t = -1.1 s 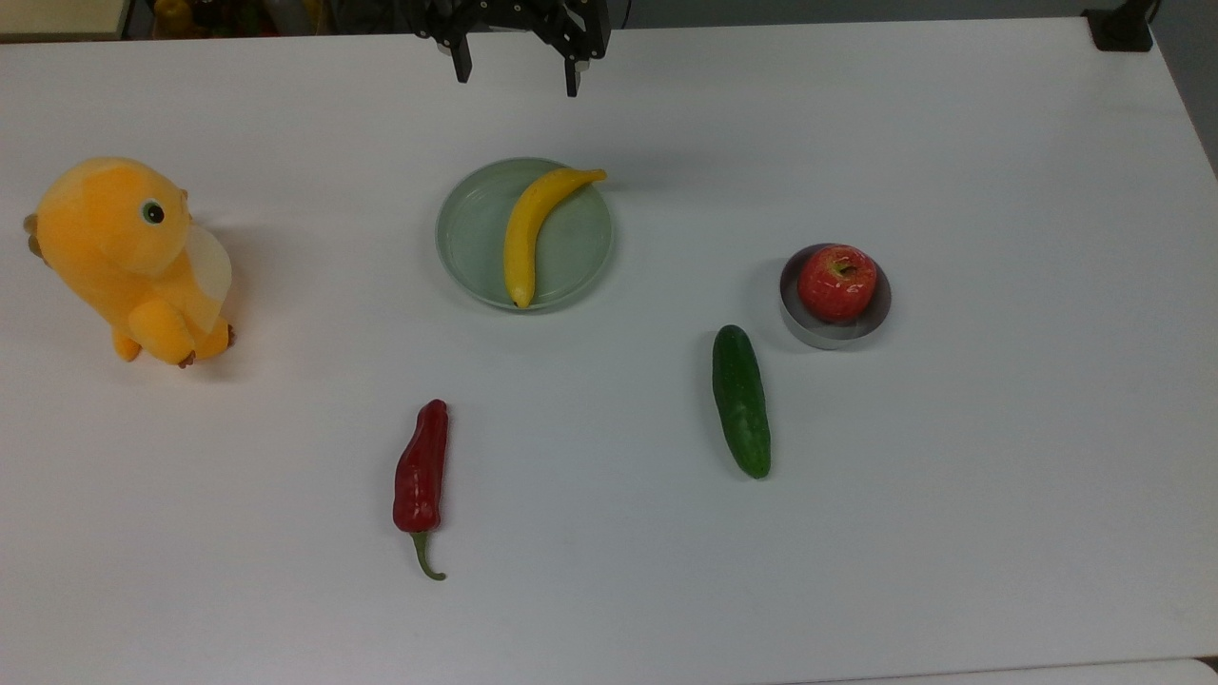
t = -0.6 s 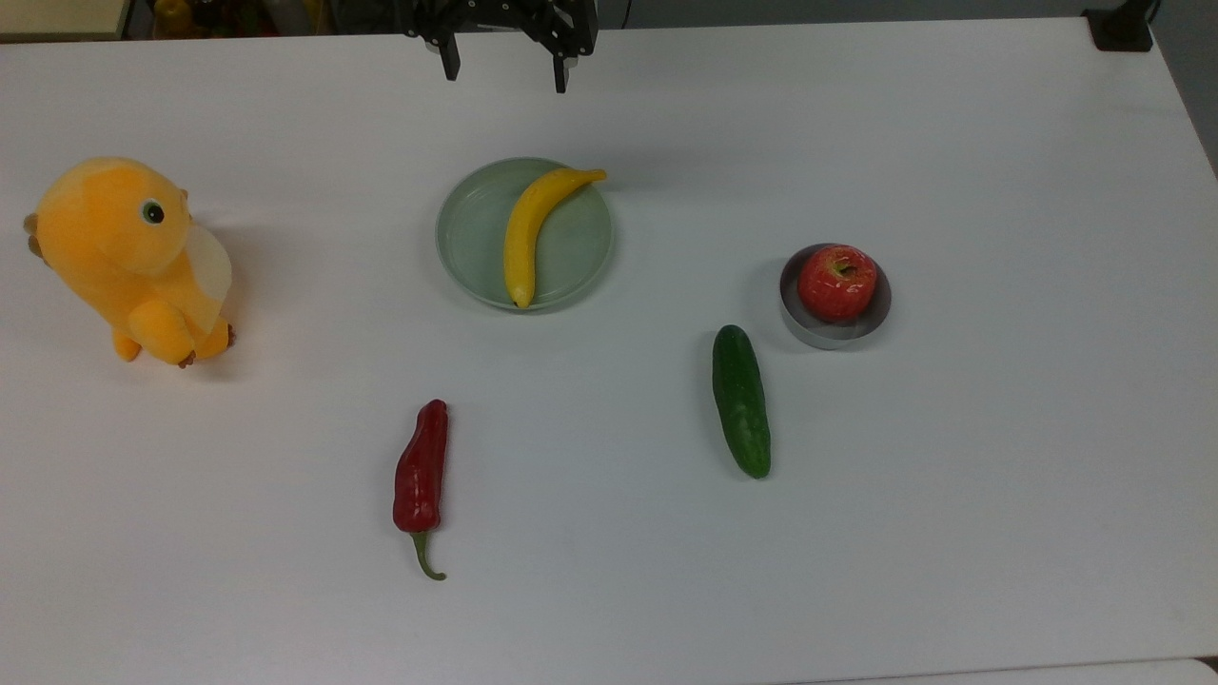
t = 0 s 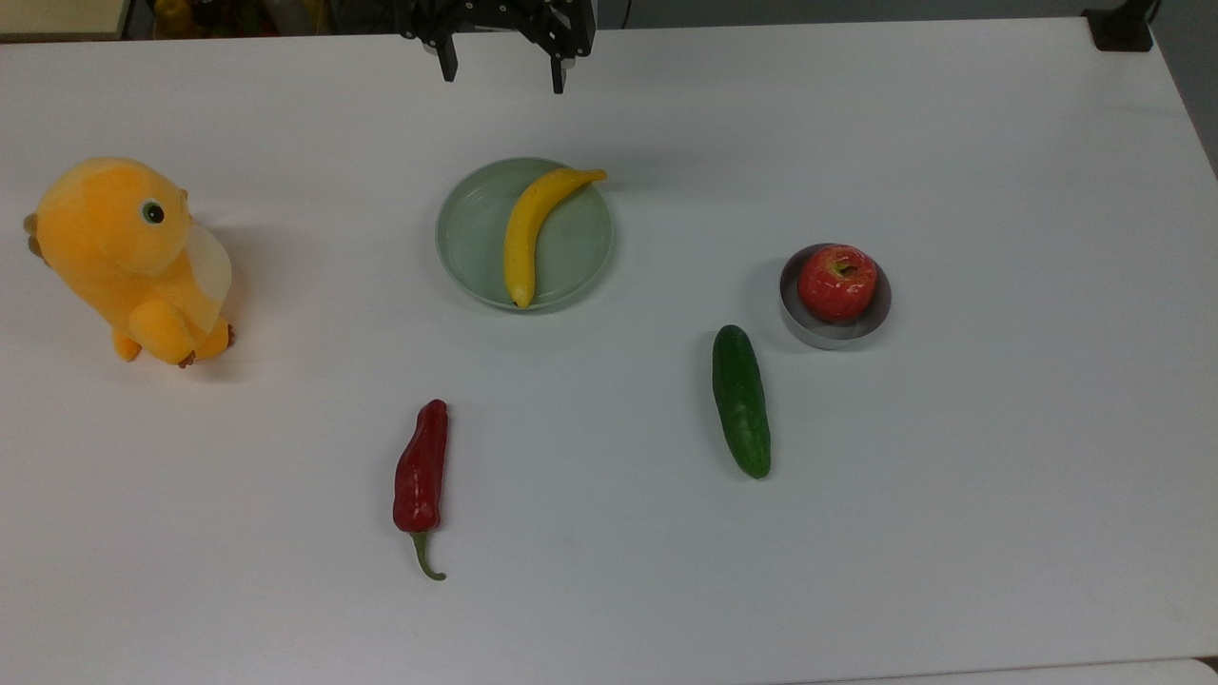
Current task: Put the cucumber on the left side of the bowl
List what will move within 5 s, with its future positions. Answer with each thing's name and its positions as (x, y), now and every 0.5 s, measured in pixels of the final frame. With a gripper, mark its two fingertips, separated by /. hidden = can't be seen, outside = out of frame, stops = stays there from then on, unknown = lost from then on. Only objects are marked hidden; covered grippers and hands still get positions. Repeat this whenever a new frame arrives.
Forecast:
green cucumber: (740, 401) (740, 401) (740, 401) (740, 401) (740, 401) (740, 401) (740, 401) (740, 401) (749, 407) (746, 414) (788, 362)
gripper: (455, 76)/(554, 87) (455, 90)/(554, 101) (457, 113)/(556, 123) (467, 151)/(564, 161) (564, 248)/(660, 253) (657, 307)/(748, 310) (689, 348)/(776, 350) (705, 366)/(789, 366) (726, 382)/(771, 381) (724, 388)/(769, 387) (755, 343)/(808, 339)

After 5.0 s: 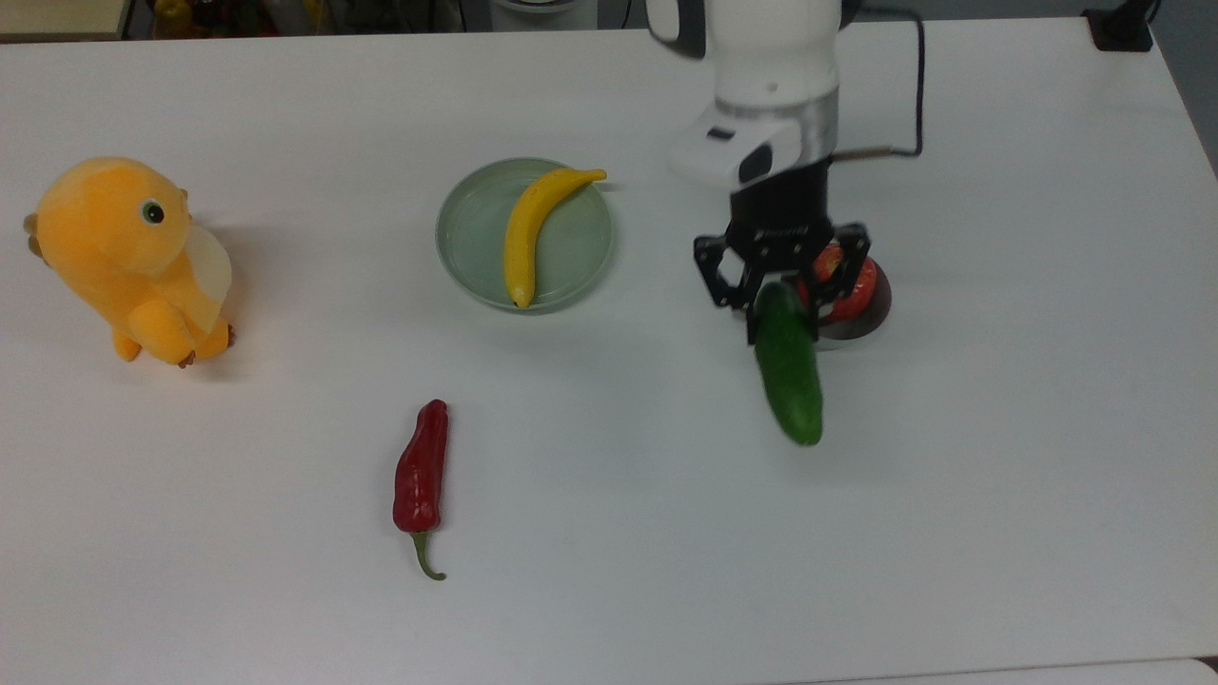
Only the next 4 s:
green cucumber: (788, 362) (895, 242) (952, 204) (935, 235) (925, 262) (921, 273) stops
gripper: (755, 342)/(808, 339) (861, 220)/(916, 214) (921, 185)/(971, 176) (908, 213)/(953, 206) (897, 239)/(940, 232) (896, 243)/(943, 235) (886, 241)/(967, 229) (792, 167)/(884, 162) (601, 97)/(702, 112)

